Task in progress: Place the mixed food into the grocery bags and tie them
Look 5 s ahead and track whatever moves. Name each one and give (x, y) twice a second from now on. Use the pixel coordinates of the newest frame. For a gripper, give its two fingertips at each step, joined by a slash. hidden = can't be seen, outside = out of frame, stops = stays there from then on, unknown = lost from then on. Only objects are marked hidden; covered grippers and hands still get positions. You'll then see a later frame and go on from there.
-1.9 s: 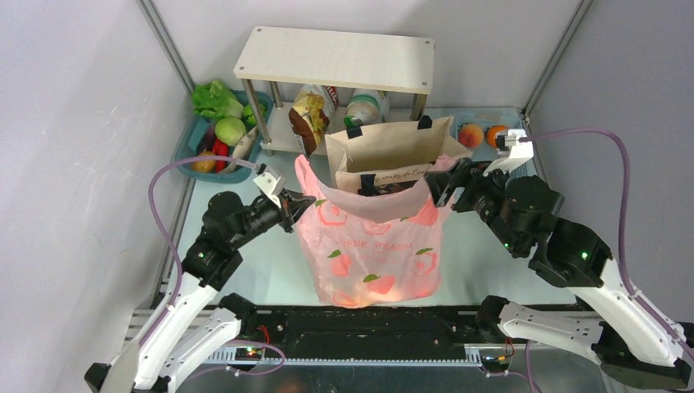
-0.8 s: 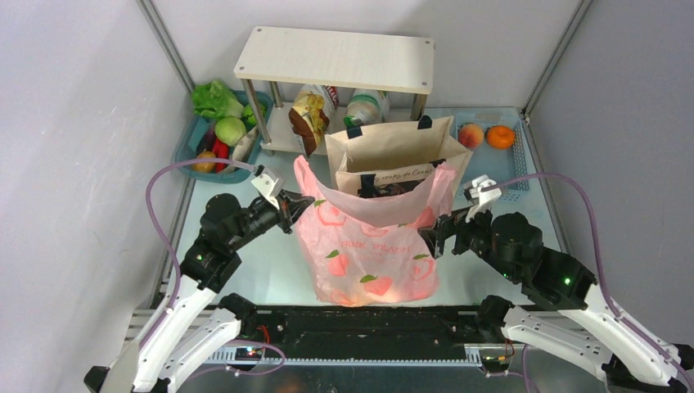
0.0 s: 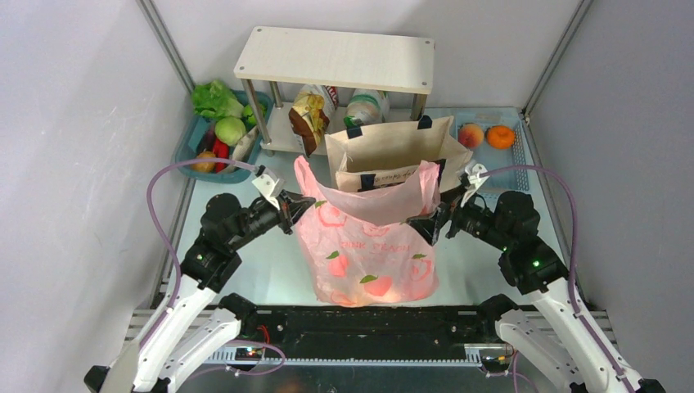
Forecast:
pink plastic bag with peach print: (370, 240) (370, 241) (380, 235) (378, 228) (376, 222) (372, 222) (369, 223) stops
robot's left gripper: (315, 198)/(315, 198) (316, 199)/(316, 199) (324, 206)/(324, 206) (338, 218)/(338, 218) (329, 189)/(329, 189) (317, 188)/(317, 188) (316, 189)/(316, 189) (317, 188)/(317, 188) (319, 189)/(319, 189) stops
robot's right gripper: (408, 218)/(429, 198) (412, 204)/(412, 204) (439, 197)/(439, 197) (440, 199)/(440, 199) (416, 179)/(448, 191) (416, 203)/(442, 188) (404, 194)/(428, 176) (409, 171)/(436, 156) (407, 170)/(429, 143) (424, 182)/(427, 149) (424, 193)/(425, 165)

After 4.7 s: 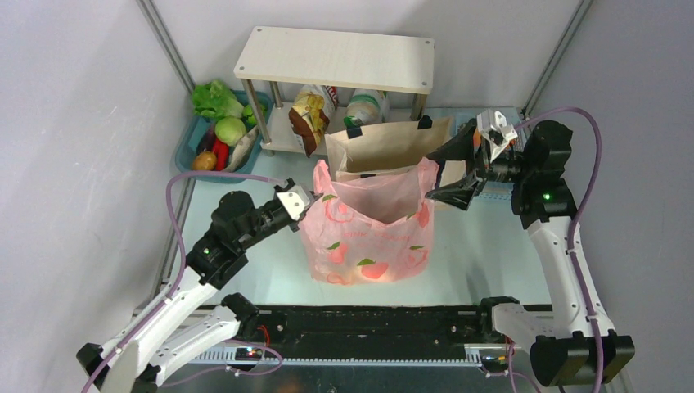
robot's right gripper: (426, 192)/(426, 157) (417, 182)/(417, 177) (431, 168)/(431, 168) (448, 155)/(448, 155) (446, 151)/(449, 151) (431, 171)/(462, 158) (433, 201)/(458, 182) (429, 198)/(452, 181) (424, 198)/(445, 178) (419, 185)/(428, 170) (417, 184)/(417, 184)

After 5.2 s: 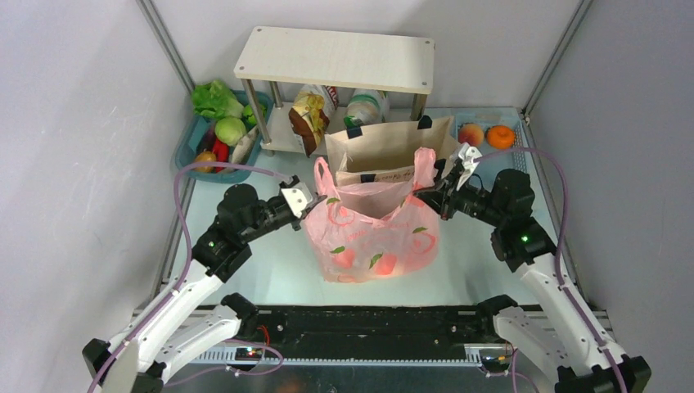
pink plastic bag with peach print: (372, 225) (376, 237) (378, 245) stops
robot's left gripper: (326, 195)/(326, 195) (332, 202)/(332, 202) (342, 212)/(342, 212) (356, 221)/(356, 221) (362, 223)/(362, 223) (365, 223)/(365, 223) (366, 222)/(366, 222) (366, 221)/(366, 221) (367, 222)/(367, 222) (372, 221)/(372, 221) (375, 222)/(375, 222)
robot's right gripper: (415, 190)/(415, 190) (416, 204)/(416, 204) (404, 221)/(404, 221) (393, 218)/(393, 218) (394, 220)/(394, 220) (392, 222)/(393, 221) (400, 223)/(409, 216) (405, 226)/(418, 215) (414, 230)/(424, 221) (416, 229)/(416, 229) (412, 232)/(413, 230)

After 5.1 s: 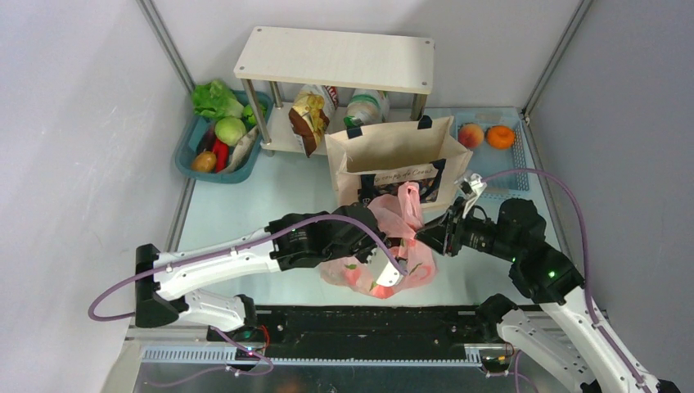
robot's left gripper: (375, 222)/(375, 222) (375, 222)/(375, 222) (376, 223)/(376, 223) (381, 223)/(381, 223) (383, 220)/(383, 220) (379, 201)/(381, 221) (384, 167)/(406, 189) (403, 176)/(419, 187) (405, 185)/(405, 185) (395, 234)/(395, 234) (396, 247)/(396, 247)
robot's right gripper: (412, 233)/(415, 229) (411, 240)/(425, 223) (402, 244)/(418, 222) (400, 236)/(411, 222) (407, 228)/(407, 228) stops

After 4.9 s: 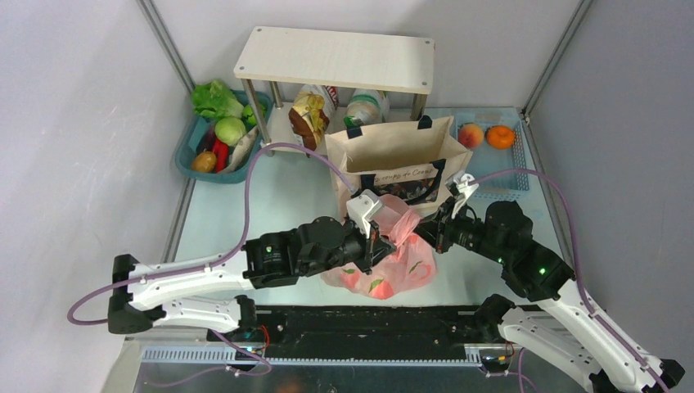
robot's left gripper: (395, 247)/(395, 247) (375, 220)/(392, 232) (382, 206)/(403, 219) (396, 217)/(396, 217) (391, 220)/(391, 220) (394, 243)/(394, 243) (400, 254)/(400, 254) (380, 232)/(392, 239) (379, 224)/(387, 228) (389, 236)/(389, 236) (402, 255)/(402, 255)

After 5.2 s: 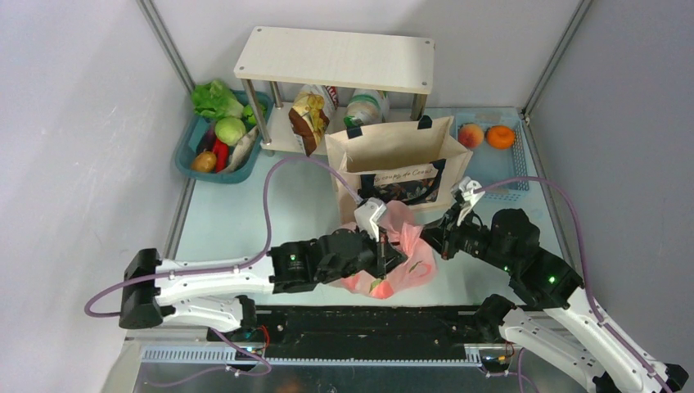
pink plastic bag with peach print: (382, 254) (382, 251) (385, 247) (392, 256) (381, 271) stops
robot's left gripper: (406, 257)/(406, 257) (403, 230)/(403, 230) (416, 215)/(416, 215) (404, 209)/(404, 209) (388, 231)/(388, 231) (392, 234)/(392, 234) (392, 235)/(392, 235) (398, 238)/(398, 238) (402, 239)/(402, 239) stops
robot's right gripper: (415, 229)/(415, 229) (411, 229)/(411, 229) (402, 225)/(402, 225) (370, 215)/(370, 215) (355, 230)/(355, 230) (343, 247)/(364, 232) (400, 230)/(407, 226) (397, 249)/(405, 245) (394, 250)/(406, 243) (397, 251)/(407, 243) (396, 250)/(399, 247)

